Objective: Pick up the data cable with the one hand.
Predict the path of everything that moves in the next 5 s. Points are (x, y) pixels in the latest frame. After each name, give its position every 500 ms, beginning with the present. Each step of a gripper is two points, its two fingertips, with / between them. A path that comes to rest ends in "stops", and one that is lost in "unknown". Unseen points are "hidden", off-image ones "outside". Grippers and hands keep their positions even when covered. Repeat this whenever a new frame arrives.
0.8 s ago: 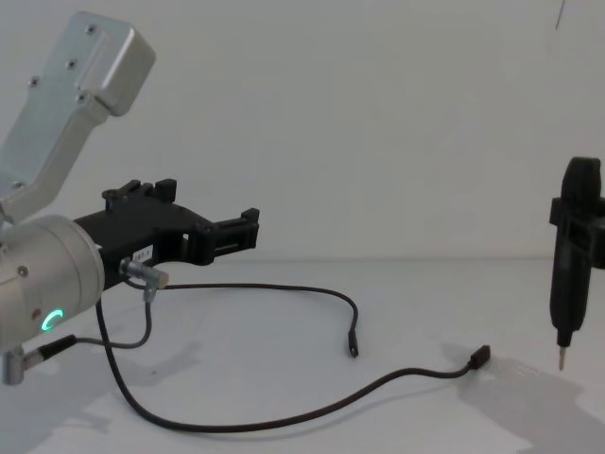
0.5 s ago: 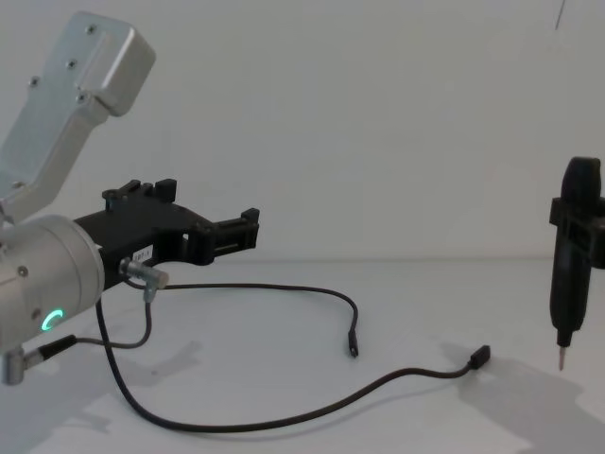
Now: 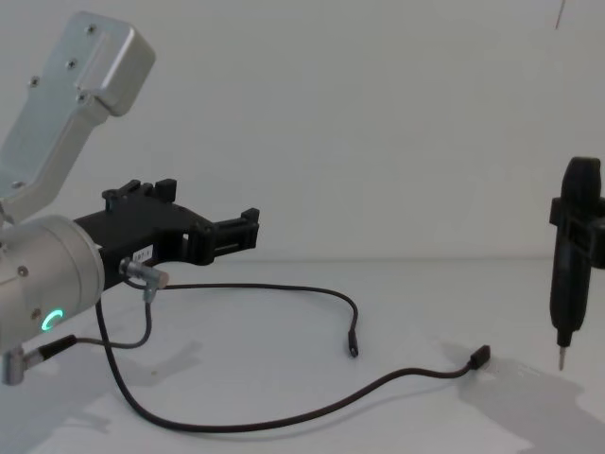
black test pen: (573, 255) (573, 255) (573, 255) (573, 255) (573, 255) (573, 255) (573, 255) (573, 255) (573, 255) (573, 255) (584, 169)
left gripper: (167, 190)/(251, 227) (169, 190)/(253, 227) (200, 199)/(281, 238) (264, 241)/(343, 278) (323, 281)/(399, 317) (356, 314)/(429, 353) (390, 346)/(459, 389) (415, 371)/(469, 407) (428, 382)/(448, 400) (433, 386)/(437, 392) (430, 367)/(434, 374)
right gripper: (557, 211)/(579, 227) (557, 211)/(579, 227) (557, 211)/(579, 227) (557, 211)/(579, 227) (557, 211)/(579, 227) (557, 211)/(579, 227) (557, 211)/(579, 227) (557, 211)/(579, 227) (557, 211)/(579, 227) (557, 210)/(579, 226) (574, 125)/(597, 138)

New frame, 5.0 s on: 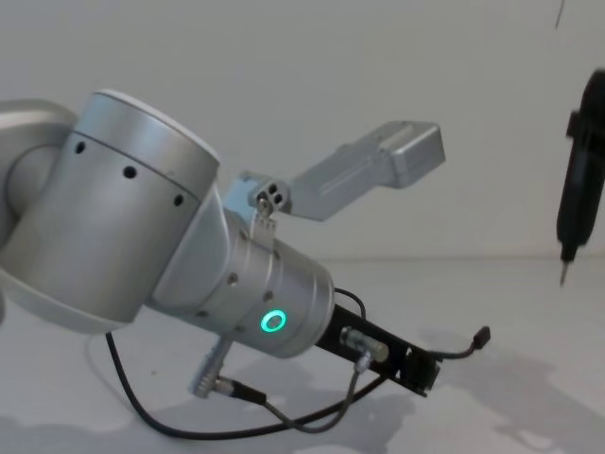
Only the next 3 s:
black data cable: (262, 365) (258, 342) (259, 328) (260, 323) stops
black test pen: (584, 169) (587, 87) (582, 78) (576, 86) (572, 91) (568, 96) (566, 98)
left gripper: (430, 367)/(434, 374) (431, 317)/(435, 323) (434, 285)/(438, 291) (436, 274)/(440, 281) stops
right gripper: (574, 125)/(597, 138) (588, 30)/(603, 43) (586, 19)/(603, 32) (579, 28)/(601, 41) (573, 37)/(596, 48) (567, 46)/(591, 56) (563, 51)/(588, 61)

